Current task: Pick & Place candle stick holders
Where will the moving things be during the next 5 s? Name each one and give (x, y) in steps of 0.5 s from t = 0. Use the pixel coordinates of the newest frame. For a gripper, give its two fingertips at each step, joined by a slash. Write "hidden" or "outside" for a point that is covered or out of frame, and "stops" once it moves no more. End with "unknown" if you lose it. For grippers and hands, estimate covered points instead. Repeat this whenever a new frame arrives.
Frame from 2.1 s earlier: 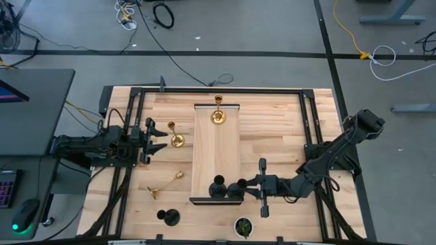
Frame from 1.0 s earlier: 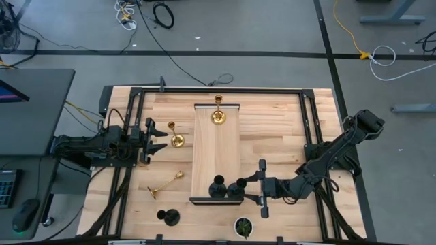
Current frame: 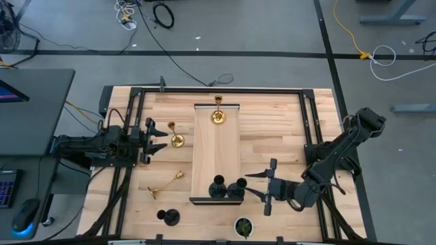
gold candlestick holder: (176, 135) (176, 135) (176, 135) (176, 135) (176, 135) (176, 135) (176, 135) (176, 135) (177, 135) (181, 135) (188, 137)
robot's left gripper: (169, 135)/(168, 144) (169, 135)/(168, 143) (170, 130)/(172, 138) (169, 131)/(171, 138) (166, 130)/(169, 137) (172, 130)/(175, 136) (175, 129)/(177, 133) (176, 131)/(177, 131) (177, 131)/(177, 131) (176, 127)/(176, 127) (177, 125)/(177, 125)
robot's right gripper: (244, 188)/(245, 176) (257, 173)/(261, 163) (260, 169)/(264, 160) (260, 169)/(264, 160) (260, 169)/(264, 160) (259, 169)/(264, 160) (259, 169)/(264, 160) (259, 169)/(264, 160) (259, 169)/(263, 160) (259, 170)/(263, 161) (254, 164)/(259, 155)

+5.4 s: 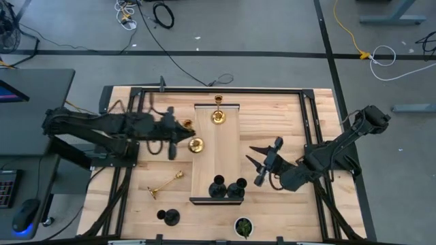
gold candlestick holder: (193, 137) (219, 145) (228, 144) (229, 144) (229, 144) (231, 142) (233, 139) (235, 130) (238, 118) (239, 107) (238, 107)
robot's left gripper: (196, 133)/(197, 133) (223, 140)/(223, 140) (232, 141)/(232, 141) (233, 141)/(233, 141) (233, 140)/(233, 141) (233, 139)/(233, 142) (224, 132)/(224, 141) (204, 130)/(205, 139) (192, 132)/(194, 139) stops
robot's right gripper: (245, 154)/(249, 147) (233, 151)/(235, 144) (228, 150)/(230, 142) (223, 147)/(225, 140) (224, 144)/(224, 142) (224, 142)/(224, 142) (225, 139)/(225, 139) (234, 131)/(234, 130) (237, 114)/(237, 113) (234, 106)/(234, 106) (233, 103)/(233, 103)

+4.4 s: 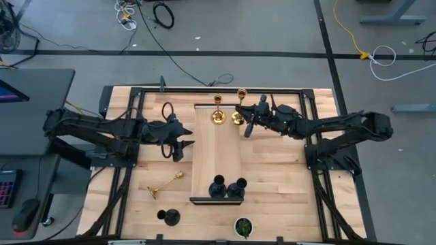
robot's left gripper: (192, 134)/(194, 141) (192, 134)/(194, 142) (192, 134)/(194, 142) (192, 134)/(194, 142) (192, 134)/(194, 142) (192, 134)/(194, 142) (192, 136)/(194, 143) (192, 136)/(194, 143) (189, 143)/(190, 150) (171, 161)/(173, 167) (157, 174)/(161, 179)
robot's right gripper: (235, 107)/(236, 107) (233, 103)/(233, 103) (231, 105)/(231, 105) (230, 106)/(231, 106) (230, 109)/(231, 107) (229, 110)/(231, 106) (231, 113)/(235, 104) (240, 128)/(243, 117) (247, 165)/(244, 153) stops

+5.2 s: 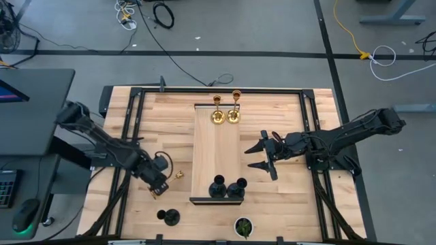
gold candlestick holder: (165, 185) (165, 185) (166, 185) (165, 184) (163, 180) (163, 164) (166, 140) (178, 127) (191, 116) (195, 113) (196, 113)
robot's left gripper: (156, 178)/(160, 184) (159, 185)/(163, 190) (158, 184)/(162, 190) (161, 187)/(161, 187) (161, 185)/(161, 185) (163, 165)/(163, 165) (168, 136)/(168, 136) (174, 127)/(174, 127) (195, 116)/(195, 116) (200, 111)/(200, 111) (202, 114)/(202, 114)
robot's right gripper: (247, 165)/(245, 153) (247, 165)/(245, 153) (247, 165)/(245, 153) (247, 165)/(245, 153) (247, 165)/(245, 153) (247, 165)/(245, 154) (247, 165)/(245, 154) (244, 155)/(244, 143) (244, 153)/(244, 140) stops

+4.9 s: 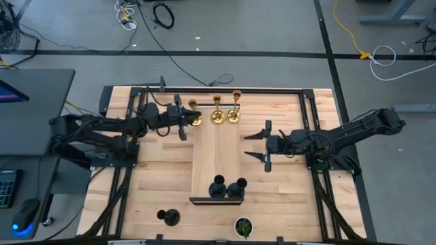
robot's left gripper: (202, 113)/(202, 113) (206, 112)/(206, 112) (208, 113)/(209, 113) (210, 110)/(211, 112) (210, 109)/(210, 111) (206, 107)/(208, 113) (195, 113)/(197, 119) (180, 146)/(176, 152) (170, 177)/(164, 183) (161, 190)/(156, 197) (155, 196)/(150, 203)

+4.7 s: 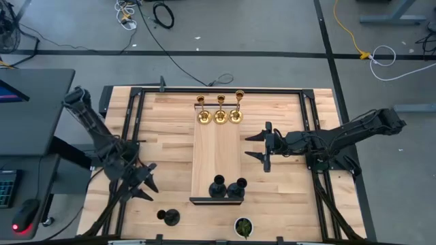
black candlestick holder: (169, 217) (169, 217) (169, 217) (169, 217) (169, 217) (169, 217) (169, 217) (170, 215) (170, 211) (166, 202) (170, 185)
robot's left gripper: (158, 193)/(153, 200) (157, 193)/(152, 200) (160, 201)/(155, 208) (166, 211)/(161, 219) (171, 209)/(167, 217) (171, 215)/(167, 223) (174, 214)/(170, 221) (173, 217)/(172, 217) (174, 212)/(174, 212) (168, 202)/(168, 202) (170, 183)/(170, 183)

